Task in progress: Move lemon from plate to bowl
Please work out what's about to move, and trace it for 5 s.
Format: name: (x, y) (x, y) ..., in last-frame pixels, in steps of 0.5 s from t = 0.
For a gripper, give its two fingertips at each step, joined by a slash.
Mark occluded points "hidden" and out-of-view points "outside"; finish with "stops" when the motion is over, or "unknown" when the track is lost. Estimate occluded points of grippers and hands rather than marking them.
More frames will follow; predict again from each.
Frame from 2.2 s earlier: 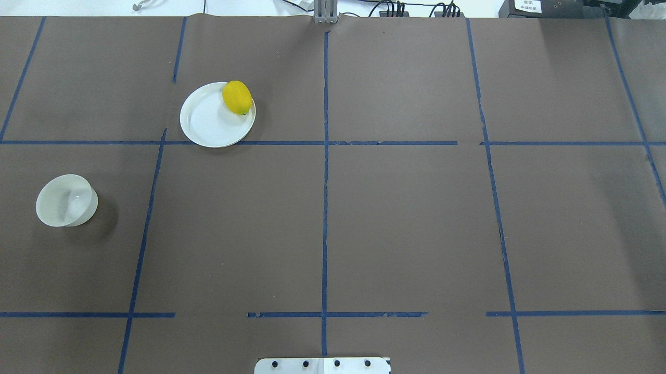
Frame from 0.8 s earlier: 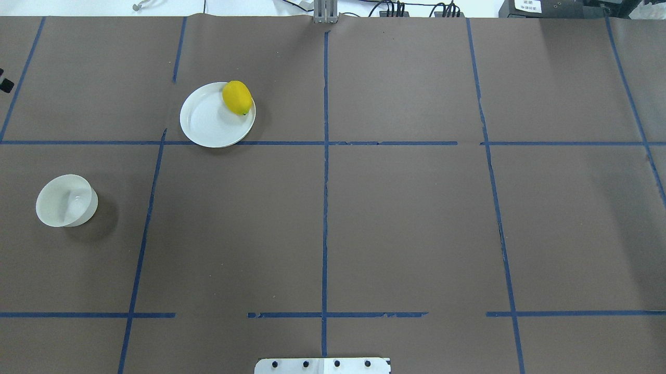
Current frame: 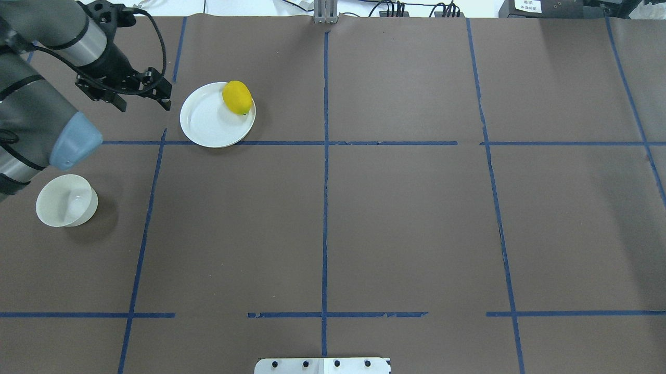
yellow lemon: (237, 98) (237, 98) (237, 98) (237, 98) (237, 98) (240, 99) (236, 90) (213, 89) (150, 115) (108, 145) (87, 173)
robot's left gripper: (126, 106)/(167, 106) (176, 107)/(216, 102) (211, 103)/(247, 96) (222, 99)/(257, 93) (225, 108)/(258, 102) (231, 111)/(257, 107) (230, 103)/(254, 99) (211, 100)/(235, 94) (149, 124)/(175, 121) (68, 175)/(96, 174) (44, 196)/(71, 195)

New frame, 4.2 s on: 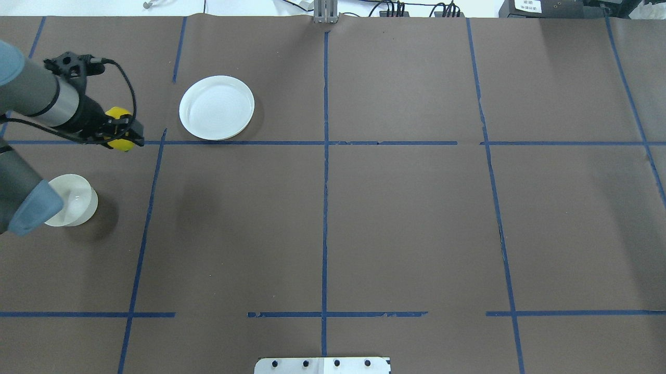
yellow lemon: (121, 129) (100, 156) (79, 184) (66, 201) stops
robot's left gripper: (116, 144)/(143, 141) (50, 189)/(78, 188) (44, 197)/(71, 196) (36, 197)/(73, 196) (38, 193)/(75, 194) outside/(28, 177) outside outside outside outside outside

